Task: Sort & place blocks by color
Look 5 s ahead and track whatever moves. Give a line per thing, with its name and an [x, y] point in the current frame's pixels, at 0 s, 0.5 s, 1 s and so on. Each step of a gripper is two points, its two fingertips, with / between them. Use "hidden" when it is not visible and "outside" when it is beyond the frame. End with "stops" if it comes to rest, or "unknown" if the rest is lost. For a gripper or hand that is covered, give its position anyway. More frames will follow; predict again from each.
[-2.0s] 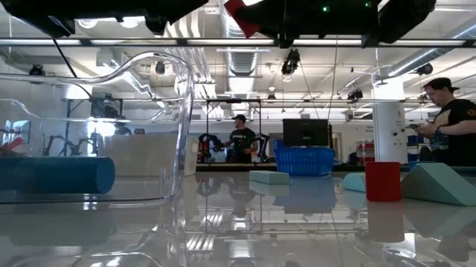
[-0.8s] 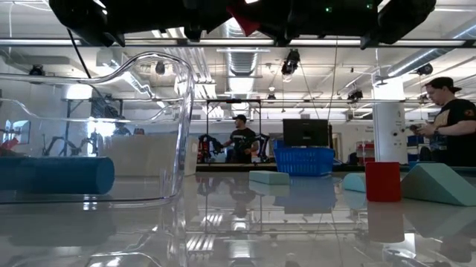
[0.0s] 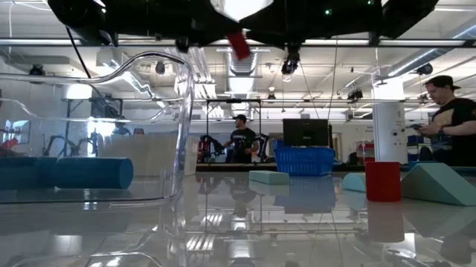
red rectangular block: [238, 43] [173, 108] [158, 126] hidden hidden hidden hidden hidden hidden hidden hidden
mint rectangular block: [269, 177] [269, 177] [269, 177] [269, 177] [269, 177] [269, 177] [269, 177] [269, 177] [270, 177] [272, 175] [280, 161]
blue cylinder block: [94, 173] [69, 174] [92, 173] [90, 173] [87, 173] [85, 174] [74, 174] [90, 173] [80, 174] [81, 174] [88, 173]
robot's left gripper: [234, 31]/[238, 27] [175, 94]/[183, 96] [156, 116]/[164, 118] [150, 123]/[158, 125] [148, 123]/[160, 126] [166, 88]/[176, 89] [175, 53]/[183, 55] [169, 56]/[175, 59] [166, 51]/[173, 53] stops
robot's right gripper: [236, 21]/[241, 32] [258, 30]/[266, 38] [257, 35]/[265, 42] [257, 35]/[265, 43] [257, 35]/[265, 43] [272, 73]/[283, 83] [262, 100]/[277, 109] [259, 148]/[283, 150] [252, 173]/[277, 172] [259, 175]/[270, 174] [270, 137]/[278, 138]

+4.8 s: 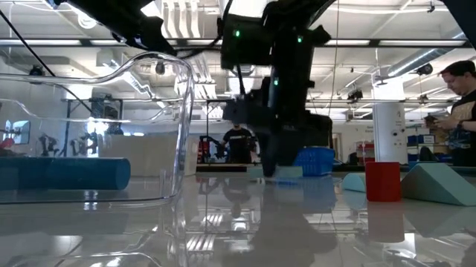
mint rectangular block: [274, 171] [287, 146] [299, 128] [305, 140] hidden hidden hidden hidden hidden hidden hidden
dark blue block: [424, 171] [424, 171] [424, 171] [424, 171] [424, 171] [424, 171] [424, 171] [424, 171] [417, 167] [381, 143] [347, 104]
blue cylinder block: [89, 173] [86, 173] [82, 174] [79, 174] [81, 174] [80, 174] [80, 174] [81, 174] [86, 174] [83, 174] [81, 174]
robot's left gripper: [166, 51]/[173, 53] [166, 51]/[173, 53] [166, 51]/[173, 53] [166, 53]/[173, 55] [166, 53]/[173, 55] [166, 53]/[173, 55] [165, 54]/[173, 55] [165, 54]/[173, 56] [166, 54]/[173, 55] [166, 52]/[173, 54] [179, 33]/[185, 27]
robot's right gripper: [265, 166]/[274, 166] [274, 106]/[281, 108] [296, 129]/[298, 129] [300, 137]/[303, 137] [300, 135]/[304, 135] [307, 115]/[317, 118] [355, 128]/[370, 128] [405, 158]/[427, 153] [407, 169]/[422, 166] [378, 151]/[387, 150] [292, 91]/[296, 95]

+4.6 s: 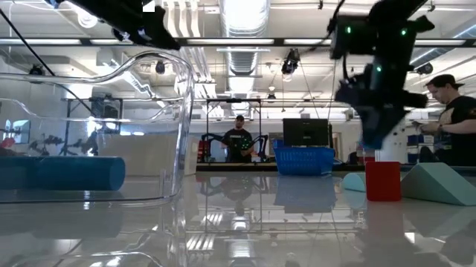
dark blue block: [374, 138] [340, 95] [305, 52] [271, 10] [278, 11] [278, 5] [276, 5] [274, 5] [272, 4] [270, 4] [185, 46]
robot's left gripper: [168, 48]/[176, 48] [183, 27]/[189, 19] [217, 1]/outside outside [249, 16]/outside [264, 20]/outside [266, 12]/outside [267, 11]/outside [267, 6]/outside [264, 7]/outside [199, 44]/[203, 32]
robot's right gripper: [362, 142]/[370, 141] [278, 74]/[280, 79] outside [264, 5]/[258, 9] [271, 9]/[266, 3] [268, 10]/[266, 4] outside [265, 4]/outside outside [264, 4]/outside outside

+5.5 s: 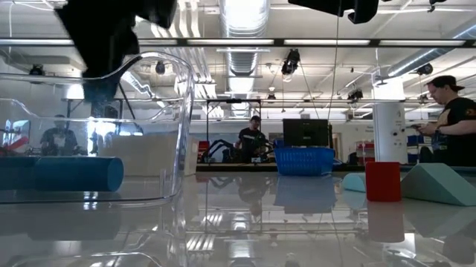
dark blue block: [100, 88] [80, 125] [94, 174] stops
mint half-round block: [358, 182] [358, 182] [358, 182] [358, 182] [358, 182] [358, 182] [358, 182] [358, 182] [358, 169] hidden hidden
robot's left gripper: [113, 86]/[107, 81] [92, 117]/[82, 115] [114, 115]/[100, 114] [204, 45]/[198, 48] outside/[205, 2] [192, 6]/[193, 11] stops
robot's right gripper: outside outside outside [305, 34]/[299, 45] [318, 50]/[324, 65] [348, 105]/[370, 108] [330, 151]/[353, 150] [342, 175]/[365, 171] [349, 173]/[359, 171] [301, 106]/[308, 106] [294, 133]/[299, 130]

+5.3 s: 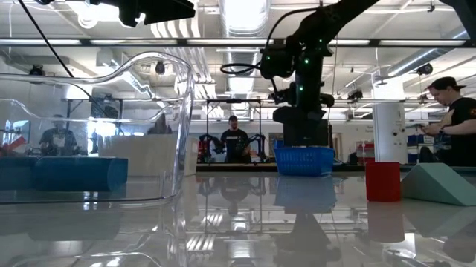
red cylinder block: [383, 182] [383, 182] [383, 182] [383, 182] [383, 182] [374, 181] [306, 117] [254, 43] [249, 2] hidden hidden
robot's left gripper: [191, 7]/[192, 13] [191, 8]/[192, 12] [191, 8]/[192, 12] [191, 8]/[192, 12] [191, 8]/[192, 12] [191, 8]/[192, 12] [191, 7]/[192, 11] outside outside outside outside
robot's right gripper: [294, 138]/[302, 134] [286, 120]/[293, 122] [327, 75]/[321, 88] [384, 102]/[342, 106] [396, 158]/[351, 153] [371, 168]/[354, 165] [307, 135]/[301, 133] [236, 20]/[237, 22] outside outside outside

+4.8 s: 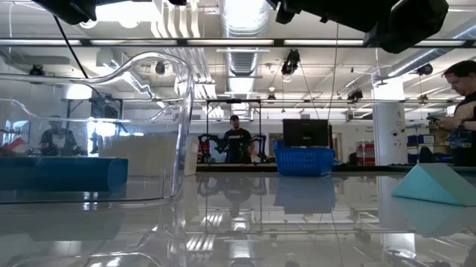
red cylinder block: hidden hidden hidden hidden [164, 100] [154, 119] hidden hidden hidden hidden hidden
robot's left gripper: outside outside outside outside [159, 102]/[163, 103] [151, 115]/[160, 116] [151, 115]/[160, 116] [177, 89]/[185, 88] [185, 59]/[191, 56] [181, 58]/[187, 55] [182, 56]/[188, 53]
robot's right gripper: outside outside outside outside [263, 10]/[269, 24] [262, 22]/[268, 37] [268, 37]/[273, 55] [300, 19]/[304, 56] [380, 75]/[401, 92] [404, 122]/[434, 129] [414, 158]/[443, 156]

